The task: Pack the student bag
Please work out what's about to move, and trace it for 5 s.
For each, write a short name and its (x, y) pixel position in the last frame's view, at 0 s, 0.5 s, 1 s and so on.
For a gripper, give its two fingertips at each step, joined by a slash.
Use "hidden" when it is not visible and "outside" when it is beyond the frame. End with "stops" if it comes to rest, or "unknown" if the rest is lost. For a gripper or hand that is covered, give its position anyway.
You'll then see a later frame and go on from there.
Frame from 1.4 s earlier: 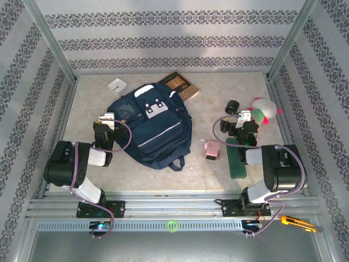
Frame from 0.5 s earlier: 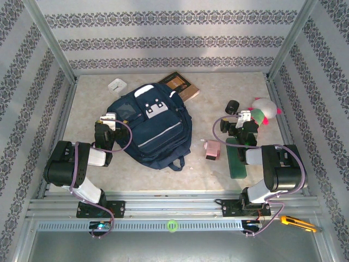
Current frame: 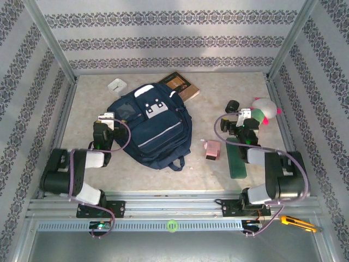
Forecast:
navy blue backpack: (153, 126) (153, 128) (153, 130) (153, 133) (153, 133) (153, 132) (150, 132) (146, 133) stops
robot's left gripper: (104, 121)/(122, 121) (110, 115)/(121, 111) (124, 133)/(131, 130) (130, 125)/(142, 125) (162, 145)/(166, 156) (162, 144)/(165, 156) (156, 137)/(156, 139) (145, 135)/(145, 137) (145, 135)/(146, 136) (145, 135)/(146, 136) (146, 130)/(146, 132)
robot's right gripper: (226, 118)/(244, 118) (188, 110)/(204, 107) (177, 140)/(187, 139) (172, 144)/(185, 142) (188, 138)/(200, 137) (189, 140)/(200, 137) (195, 138)/(206, 134) (190, 138)/(194, 130) (178, 131)/(180, 123) (178, 127)/(178, 127) (179, 131)/(179, 131)

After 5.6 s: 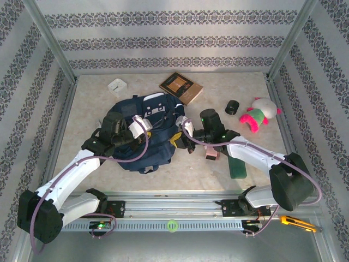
navy blue backpack: (147, 132) (147, 131) (148, 130) (151, 130) (153, 129) (158, 129) (160, 127) (163, 125) (165, 123) (166, 122) (169, 125)
brown book: (181, 88) (181, 88) (181, 88) (181, 88) (181, 88) (181, 88) (181, 87) (182, 86) (186, 84) stops
robot's left gripper: (149, 131)/(150, 133) (150, 131)/(151, 132) (154, 129)/(155, 130) (160, 131)/(160, 132) (158, 126)/(168, 139) (148, 132)/(153, 152) (151, 139)/(152, 141) (156, 130)/(156, 130) (156, 125)/(156, 125) (162, 124)/(162, 124) (162, 127)/(162, 127)
robot's right gripper: (171, 142)/(171, 142) (168, 144)/(168, 144) (176, 141)/(176, 141) (172, 148)/(172, 148) (181, 145)/(181, 145) (188, 147)/(188, 147) (194, 142)/(194, 142) (191, 134)/(191, 134) (184, 141)/(184, 141) (172, 145)/(172, 145) (190, 132)/(197, 137)

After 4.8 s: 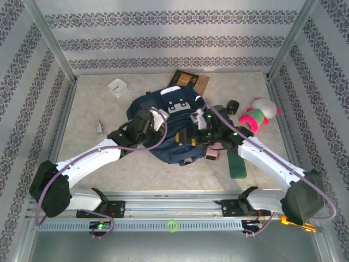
robot's left gripper: (164, 127)/(164, 127) (162, 127)/(162, 127) (160, 124)/(162, 126) (147, 115)/(155, 119) (151, 142)/(159, 143) (164, 148)/(172, 149) (169, 145)/(172, 145) (162, 141)/(162, 141) (161, 144)/(171, 144) (163, 147)/(171, 148) (163, 147)/(168, 148)
robot's right gripper: (176, 139)/(184, 141) (190, 131)/(197, 138) (190, 128)/(190, 129) (181, 130)/(181, 130) (179, 128)/(179, 128) (177, 128)/(177, 128) (174, 127)/(174, 127) stops

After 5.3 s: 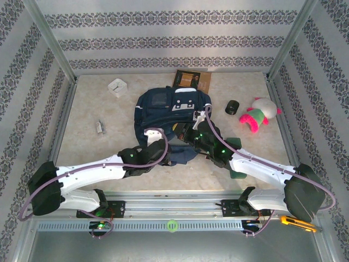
navy blue backpack: (172, 124) (171, 124) (172, 126) (171, 127) (171, 128) (171, 128) (171, 129) (172, 131) (172, 136) (174, 140) (169, 140)
robot's left gripper: (164, 147)/(164, 147) (159, 145)/(159, 145) (163, 143)/(163, 143) (148, 139)/(148, 139) (157, 150)/(165, 151) (162, 155)/(170, 157) (155, 152)/(155, 152) (136, 146)/(136, 146) (133, 138)/(133, 138) (130, 127)/(142, 131) (159, 125)/(167, 144)
robot's right gripper: (174, 127)/(174, 127) (174, 127)/(174, 127) (172, 128)/(172, 128) (175, 129)/(175, 129) (175, 130)/(175, 130) (174, 129)/(174, 129) (177, 127)/(177, 127) (184, 127)/(184, 127) (189, 126)/(189, 126) (188, 124)/(188, 124) (175, 126)/(175, 126)

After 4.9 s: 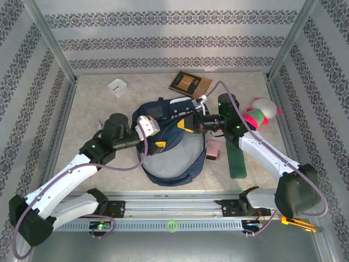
navy blue backpack: (171, 140) (162, 137) (158, 126) (158, 122) stops
robot's left gripper: (155, 123)/(164, 142) (156, 126)/(156, 127) (152, 120)/(152, 121) (137, 123)/(147, 131) (138, 135)/(148, 137) (131, 136)/(142, 136) (129, 128)/(141, 128) (121, 131)/(133, 129) (129, 125)/(140, 123) (129, 122)/(140, 120) (129, 122)/(140, 120)
robot's right gripper: (178, 126)/(178, 126) (169, 121)/(169, 121) (166, 116)/(166, 116) (180, 127)/(186, 130) (184, 126)/(190, 127) (178, 130)/(186, 132) (225, 128)/(238, 131) (220, 128)/(231, 133) (208, 93)/(214, 100) (206, 86)/(211, 93) (204, 81)/(207, 87)

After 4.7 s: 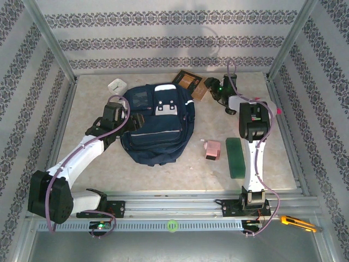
navy blue backpack: (156, 123) (156, 123) (156, 123) (156, 123) (156, 123) (156, 123) (156, 123) (156, 123) (153, 122) (150, 122) (148, 123)
brown book: (190, 85) (187, 85) (184, 84) (189, 84) (196, 88) (202, 94) (208, 100) (208, 100) (207, 100) (204, 99) (204, 99)
robot's left gripper: (129, 121)/(140, 119) (130, 123)/(141, 120) (129, 122)/(140, 120) (129, 122)/(140, 120) (130, 120)/(140, 118) (153, 121)/(163, 121) (188, 106)/(197, 108) (200, 106)/(209, 107) (189, 108)/(199, 109) (188, 106)/(198, 107) (187, 107)/(196, 107)
robot's right gripper: (205, 83)/(209, 90) (202, 78)/(205, 83) (200, 82)/(202, 84) (204, 86)/(204, 86) (213, 105)/(213, 105) (215, 127)/(216, 128) (219, 107)/(226, 111) (217, 105)/(224, 108) (216, 106)/(223, 109) (214, 105)/(220, 109) (208, 100)/(216, 103)

